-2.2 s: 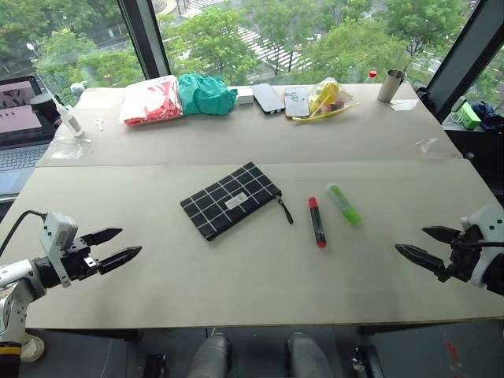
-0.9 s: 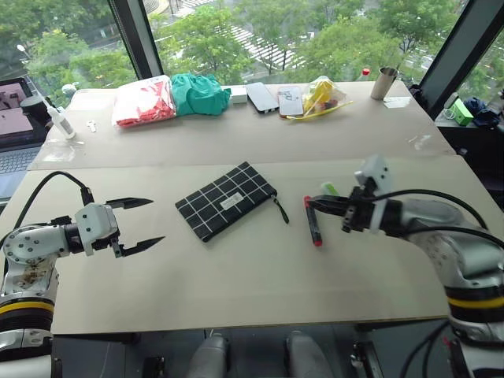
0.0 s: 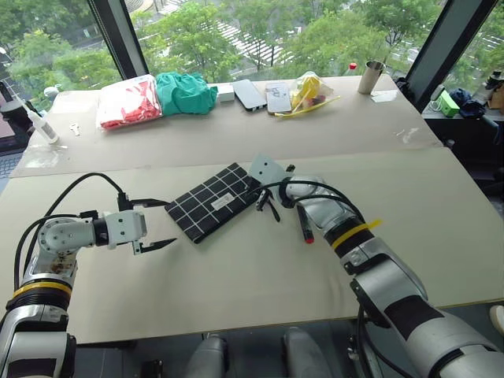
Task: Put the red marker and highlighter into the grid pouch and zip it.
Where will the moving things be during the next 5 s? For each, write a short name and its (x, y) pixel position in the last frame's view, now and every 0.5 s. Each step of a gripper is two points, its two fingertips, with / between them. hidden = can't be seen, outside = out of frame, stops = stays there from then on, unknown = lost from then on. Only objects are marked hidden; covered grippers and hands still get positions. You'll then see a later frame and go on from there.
black grid pouch: (216, 202) (218, 202) (220, 202) (223, 205) (229, 206) (233, 203) (234, 202) (237, 204) stops
left gripper: (171, 203)/(177, 239) (189, 199)/(193, 235) (206, 203)/(208, 227) (217, 221)/(216, 227) (225, 225)/(223, 227) (227, 218)/(225, 220) (227, 216)/(225, 219) (230, 218)/(227, 221) stops
right gripper: (245, 180)/(245, 197) (247, 180)/(247, 197) (250, 181)/(249, 198) (262, 167)/(256, 178) (290, 166)/(275, 176) (310, 188)/(290, 202) (293, 199)/(276, 211) (280, 207)/(272, 214) (271, 220)/(268, 222) (264, 218)/(262, 220) (254, 224)/(251, 226)

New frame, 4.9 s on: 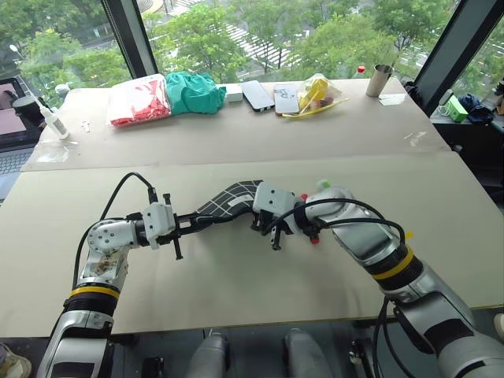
green highlighter: (335, 200) hidden hidden hidden hidden hidden hidden (335, 200) (335, 200) (335, 200) (321, 201)
right gripper: (253, 225)/(250, 228) (252, 223)/(250, 225) (250, 222)/(248, 224) (239, 229)/(237, 232) (243, 237)/(241, 240) (275, 215)/(271, 221) (308, 197)/(302, 204) (330, 187)/(320, 195) (333, 186)/(321, 198) (335, 185)/(323, 201) (321, 188)/(313, 203)

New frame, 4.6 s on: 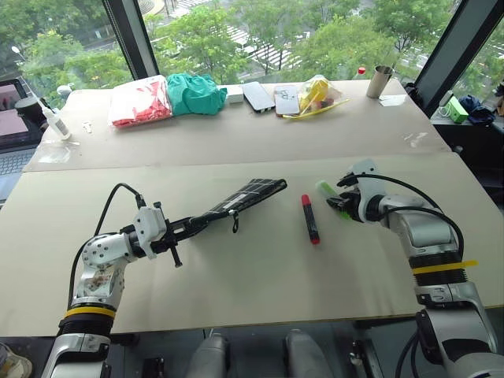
black grid pouch: (236, 202) (241, 203) (245, 204) (248, 204) (248, 204) (247, 204) (249, 204) (250, 204) (250, 204) (249, 206) (250, 209)
green highlighter: (335, 200) (317, 201) (299, 201) (296, 202) (305, 203) (313, 204) (313, 208) (310, 211) (317, 203) (304, 209) hidden
left gripper: (225, 213)/(224, 217) (229, 214)/(228, 217) (233, 215)/(232, 218) (236, 215)/(234, 218) (236, 215)/(235, 218) (237, 215)/(235, 218) (237, 215)/(236, 218) (238, 214)/(236, 217) (238, 214)/(236, 217) (238, 216)/(236, 219) (240, 220)/(238, 223)
right gripper: (336, 185)/(326, 200) (317, 189)/(309, 204) (297, 192)/(293, 208) (292, 194)/(290, 210) (301, 195)/(298, 210) (310, 196)/(306, 211) (309, 200)/(306, 215) (306, 202)/(303, 218) (314, 193)/(309, 208) (301, 200)/(296, 215) (270, 207)/(268, 219)

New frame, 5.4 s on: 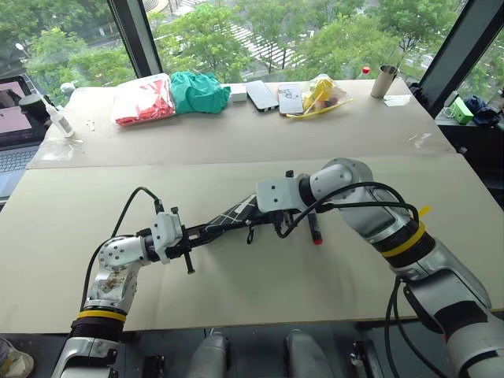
black grid pouch: (251, 212) (252, 211) (253, 210) (251, 209) (251, 207) (250, 207) (251, 207) (251, 207) (251, 208) (252, 206) (250, 199)
red marker: (313, 220) (312, 219) (311, 219) (315, 219) (321, 218) (323, 201) (312, 181) (307, 188) (290, 205) hidden hidden
right gripper: (243, 211)/(243, 220) (281, 203)/(273, 216) (332, 194)/(315, 210) (318, 204)/(308, 219) (318, 205)/(314, 218) (319, 194)/(315, 203) (306, 177)/(304, 187) (300, 183)/(299, 194) (269, 203)/(270, 212) (251, 202)/(253, 216) (278, 176)/(280, 209)

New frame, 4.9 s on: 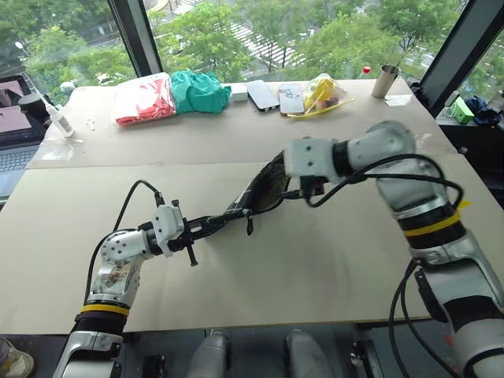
black grid pouch: (250, 197) (254, 207) (253, 207) (253, 207) (262, 211) (276, 217) (273, 226) (271, 234) (269, 241) (267, 242) (264, 243)
left gripper: (243, 213)/(241, 217) (243, 220)/(240, 223) (243, 219)/(241, 222) (243, 218)/(241, 221) (248, 220)/(245, 223) (255, 224)/(253, 228) (248, 230)/(245, 236) (240, 236)/(238, 245) (239, 239)/(234, 254) (241, 223)/(232, 256) (228, 222)/(216, 258)
right gripper: (275, 161)/(279, 196) (291, 237)/(287, 261) (264, 232)/(257, 247) (247, 222)/(242, 230) (276, 222)/(274, 226) (332, 220)/(331, 224) (339, 230)/(337, 242) (346, 239)/(344, 259) (348, 221)/(343, 245) (345, 218)/(339, 240) (345, 217)/(338, 238)

